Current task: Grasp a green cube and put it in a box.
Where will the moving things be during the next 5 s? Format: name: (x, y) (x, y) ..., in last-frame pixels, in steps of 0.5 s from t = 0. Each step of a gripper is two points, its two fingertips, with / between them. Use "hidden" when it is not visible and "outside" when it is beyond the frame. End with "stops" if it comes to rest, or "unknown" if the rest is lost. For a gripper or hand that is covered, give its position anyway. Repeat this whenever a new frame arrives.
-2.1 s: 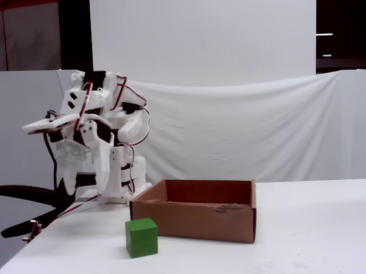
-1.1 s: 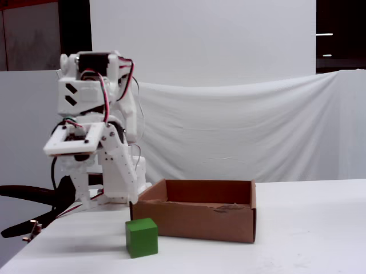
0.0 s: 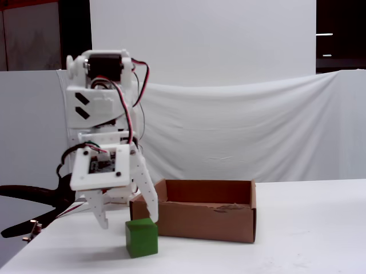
green cube: (142, 237) (142, 237) (142, 237) (142, 237) (138, 238) (136, 232) (153, 188) (173, 177) (182, 186) (184, 188) (183, 190)
white robot gripper: (105, 228)/(155, 221) (116, 233)/(164, 226) (122, 237)/(168, 229) (122, 239)/(161, 234) (121, 240)/(156, 237) (119, 236)/(154, 233) (137, 193)/(168, 186) (160, 181)/(187, 175) (172, 190)/(194, 185) (176, 192)/(197, 187) (176, 195)/(195, 189)

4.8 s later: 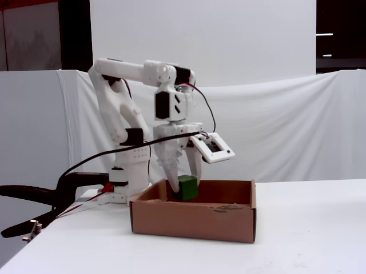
green cube: (185, 188) (181, 194) (181, 198) (181, 201) stops
white robot gripper: (177, 192)/(197, 186) (174, 199)/(193, 193) (173, 203)/(193, 197) (173, 207)/(194, 200) (165, 190)/(193, 184) (104, 170)/(134, 164) (75, 195)/(100, 194) (75, 214)/(93, 214) (74, 211)/(93, 210) stops

